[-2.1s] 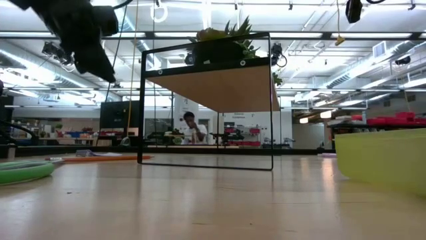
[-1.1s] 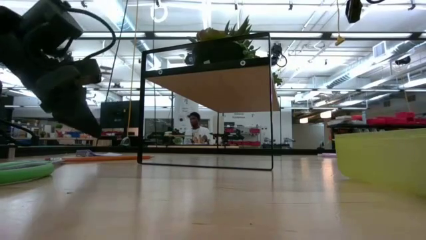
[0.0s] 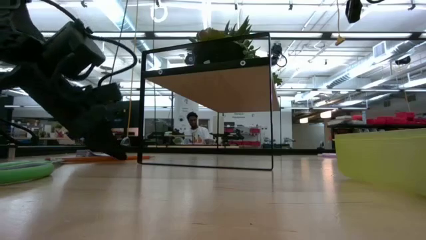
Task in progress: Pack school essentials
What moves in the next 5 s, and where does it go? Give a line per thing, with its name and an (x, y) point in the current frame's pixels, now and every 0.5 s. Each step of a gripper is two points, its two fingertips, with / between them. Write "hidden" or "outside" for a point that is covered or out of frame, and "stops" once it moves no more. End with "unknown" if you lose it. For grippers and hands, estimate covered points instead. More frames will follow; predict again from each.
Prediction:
robot's left gripper: (122, 158)/(124, 159) (119, 167)/(119, 167) (117, 166)/(118, 166) (130, 140)/(130, 140) (127, 143)/(129, 143) (96, 135)/(97, 136) (64, 152)/(65, 155) (51, 157)/(51, 160) (55, 160)/(55, 161) (62, 153)/(62, 153) (59, 152)/(60, 152)

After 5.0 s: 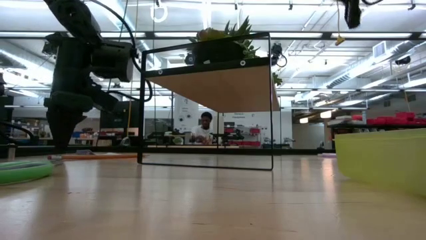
robot's left gripper: (59, 152)/(60, 152) (81, 142)/(82, 142) (113, 126)/(114, 125) (125, 121)/(127, 120) (136, 105)/(138, 104) (140, 86)/(141, 85) (140, 65)/(141, 64) (140, 62)/(141, 61) (140, 62)/(141, 61) (141, 61)/(142, 60) (139, 55)/(140, 54)
robot's right gripper: outside (327, 61)/(328, 62) (324, 87)/(331, 91) (324, 111)/(330, 113) (320, 124)/(326, 126) (327, 142)/(332, 144) (318, 143)/(324, 144) (316, 149)/(325, 150) (322, 153)/(330, 153) (324, 158)/(330, 158) (326, 157)/(328, 157)

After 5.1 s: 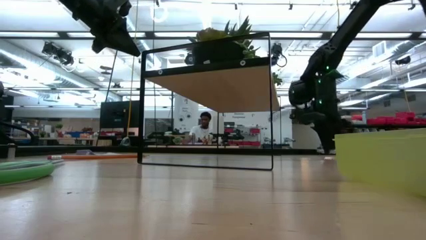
light purple pen: (342, 152) (342, 143) (337, 123) (331, 100) (332, 79) (341, 80) (350, 81) (378, 87) (399, 89) (419, 87) (423, 92)
robot's left gripper: (139, 55)/(140, 54) (143, 51)/(144, 50) (150, 41)/(151, 39) stops
robot's right gripper: (324, 153)/(327, 153) (320, 143)/(322, 144) (309, 120)/(312, 121) (305, 95)/(308, 97) (305, 76)/(308, 79) (313, 73)/(317, 76) (319, 75)/(324, 77) (337, 79)/(343, 82) (359, 85)/(366, 89) (397, 85)/(404, 89) outside

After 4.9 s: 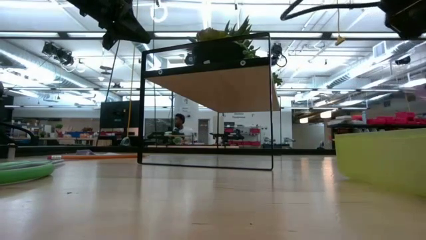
robot's left gripper: (149, 42)/(150, 39) (149, 42)/(150, 39) (150, 41)/(150, 39) (150, 41)/(150, 39) (150, 41)/(150, 39) (150, 41)/(150, 39) (149, 41)/(150, 39) (148, 39)/(148, 36) (112, 29)/(112, 25) (85, 32)/(80, 23) (102, 57)/(93, 49)
robot's right gripper: outside outside outside outside outside outside outside outside (367, 19)/(381, 36) (325, 12)/(331, 25) outside/(314, 3)

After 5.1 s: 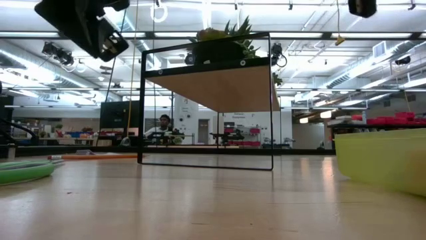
robot's left gripper: (97, 57)/(88, 49) (88, 57)/(81, 51) (50, 80)/(17, 71) (26, 117)/outside (50, 151)/outside (65, 153)/(1, 159) (67, 162)/outside (69, 160)/outside (61, 169)/outside (38, 174)/outside (18, 176)/outside

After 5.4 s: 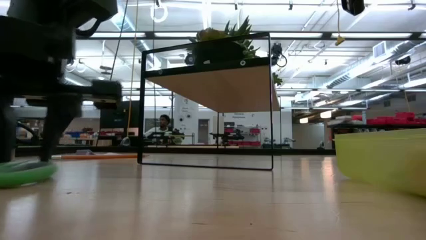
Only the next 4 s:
green-handled scissors: (19, 173) (32, 155) (55, 122) (104, 93) (215, 70) (320, 40) (386, 22) (401, 23) (403, 25)
robot's left gripper: (37, 169)/(3, 172) (55, 152)/(22, 154) (77, 129)/(45, 131) (116, 106)/(86, 106) (191, 100)/(164, 101) (306, 53)/(291, 53) (392, 11)/(384, 13) outside outside

